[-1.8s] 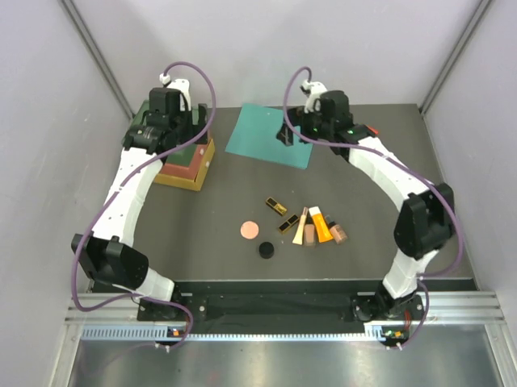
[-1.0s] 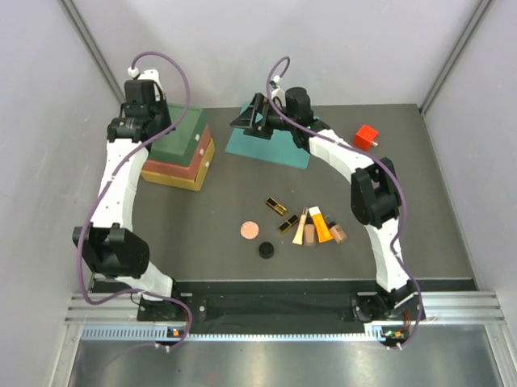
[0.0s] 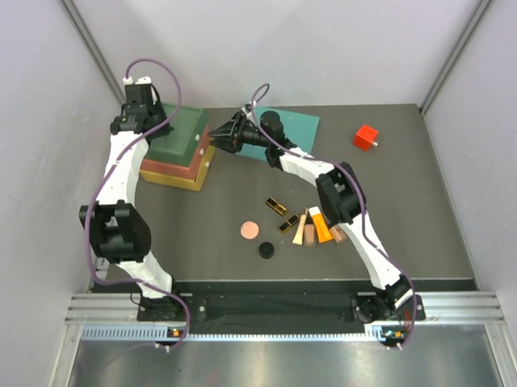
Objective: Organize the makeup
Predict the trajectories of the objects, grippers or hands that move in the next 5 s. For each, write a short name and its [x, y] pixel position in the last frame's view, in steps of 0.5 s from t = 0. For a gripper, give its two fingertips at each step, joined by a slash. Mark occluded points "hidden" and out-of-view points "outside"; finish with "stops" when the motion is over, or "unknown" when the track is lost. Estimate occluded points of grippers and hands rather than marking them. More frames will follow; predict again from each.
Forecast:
three-tier drawer organizer: [173, 147] [173, 147] [173, 147] [173, 147] [173, 147] [173, 147] [181, 146] [189, 144] stops
green drawer: [168, 135] [168, 135] [168, 135] [168, 135] [168, 135] [168, 135] [177, 134] [187, 132] stops
robot's left gripper: [166, 129]/[166, 129] [166, 129]/[166, 129] [166, 129]/[166, 129] [162, 124]/[165, 123] [120, 121]/[145, 109] [127, 126]/[145, 117] [138, 123]/[153, 117] [155, 124]/[169, 119] [155, 124]/[171, 119] [151, 123]/[170, 115] [181, 110]/[184, 110]
robot's right gripper: [207, 136]/[209, 143] [202, 134]/[203, 140] [202, 136]/[203, 142] [200, 136]/[201, 143] [203, 141]/[204, 149] [211, 136]/[213, 143] [215, 133]/[218, 139] stops

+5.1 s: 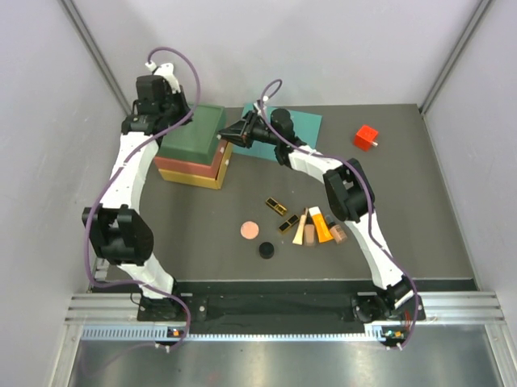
green drawer: [187, 132] [190, 133] [203, 135] [213, 138] [219, 139] stops
round foundation bottle: [335, 230] [335, 230] [335, 230] [335, 230] [335, 230] [335, 230] [335, 230] [335, 230] [335, 230] [335, 230] [325, 194]
robot's right gripper: [219, 134]/[219, 137] [220, 135]/[221, 137] [236, 138]/[237, 141] [245, 142]/[246, 144] [254, 144]/[255, 146] [260, 145]/[266, 152] [287, 173]/[301, 172] [324, 209]/[341, 206] [334, 231]/[351, 228] [337, 234]/[340, 234] [325, 204]/[332, 203]

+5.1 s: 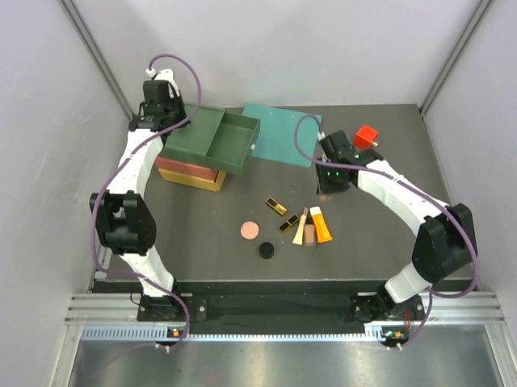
round foundation bottle: [323, 188] [289, 137] [242, 120] [231, 129] [225, 138] [233, 146] [236, 155] [240, 157] stops
orange tube with white cap: [321, 225] [321, 225] [321, 225] [321, 225] [321, 225] [321, 225] [321, 225] [321, 225] [321, 225] [319, 224] [311, 201]
robot's right gripper: [322, 193]/[328, 192] [286, 144]/[292, 144] [242, 129]/[248, 129] [229, 136]/[234, 138] [225, 137]/[233, 139] [224, 135]/[235, 138] [260, 138]/[278, 136] [301, 211]/[322, 206] [313, 218]/[328, 214] [312, 216]/[319, 214] [309, 201]/[316, 200]

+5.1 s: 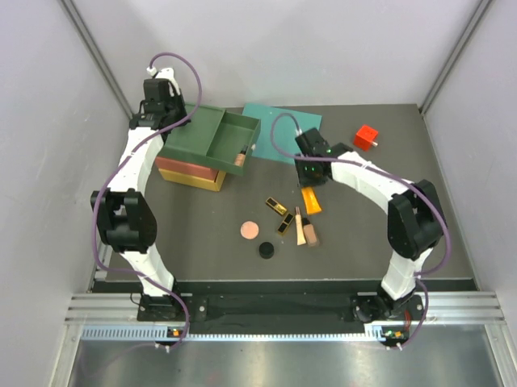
orange tube with white cap: [309, 197] [280, 135] [245, 133] [232, 136] [230, 145] stops
square foundation bottle with black cap: [309, 232] [309, 232] [309, 232] [309, 232] [309, 232] [309, 232] [309, 232] [310, 232] [309, 229] [289, 195] [251, 152]
robot's right gripper: [303, 186]/[310, 185] [273, 120]/[280, 119] [236, 120]/[242, 119] [221, 125]/[227, 124] [216, 124]/[230, 122] [247, 136]/[268, 130] [292, 218]/[311, 211] [303, 235]/[318, 230] [308, 234]/[314, 232] [289, 194]/[295, 193] [251, 146]/[256, 145]

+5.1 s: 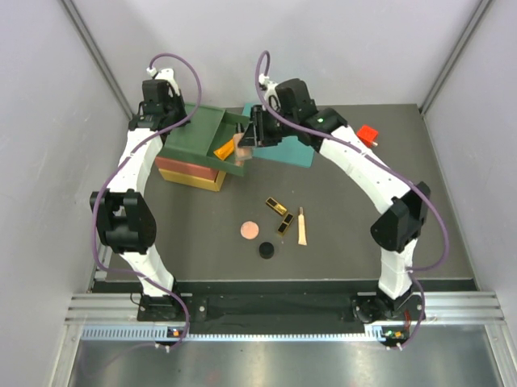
square foundation bottle with black cap: [242, 143] [222, 140] [224, 143] [227, 147] stops
slim beige tube: [301, 227] [301, 227] [301, 227] [301, 227] [302, 227] [305, 227] [300, 216] [277, 180] [250, 157] [232, 144] [236, 147]
robot's right gripper: [242, 145]/[247, 144] [221, 141]/[226, 142] [218, 135]/[233, 139] [253, 129]/[272, 129] [294, 208]/[315, 204] [298, 218]/[312, 214] [304, 218]/[304, 217] [280, 178]/[280, 178] [242, 142]/[242, 142] [230, 135]/[230, 135] [231, 123]/[244, 125]

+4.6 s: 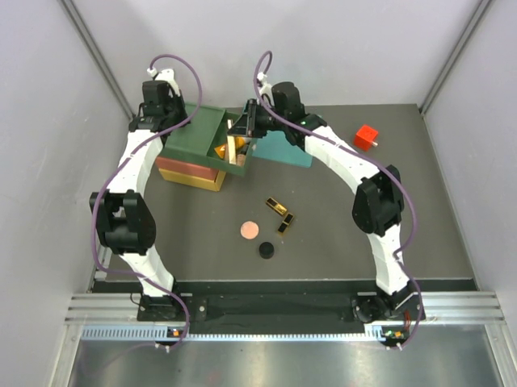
three-tier drawer organizer: [189, 146] [189, 146] [189, 146] [189, 146] [189, 146] [189, 146] [189, 146] [189, 146] [192, 146] [199, 144] [201, 144]
green drawer: [220, 139] [220, 139] [220, 139] [218, 139] [209, 137] [187, 134] [187, 134] [187, 134] [189, 134] [196, 133] [198, 133]
robot's left gripper: [187, 118]/[187, 118] [187, 117]/[187, 117] [187, 118]/[187, 118] [187, 118]/[187, 118] [187, 118]/[187, 118] [187, 118]/[187, 118] [187, 117]/[187, 117] [190, 118]/[198, 117] [217, 123]/[239, 126] [228, 125]/[252, 132] [213, 123]/[239, 128]
robot's right gripper: [229, 133]/[231, 133] [236, 121]/[250, 123] [276, 123]/[276, 123] [262, 145]/[262, 145] [245, 137]/[245, 137] [215, 144]/[215, 144] [234, 147]/[234, 147] [279, 149]/[294, 150] [304, 162]/[329, 164] [305, 169]/[331, 172] [299, 167]/[324, 170]

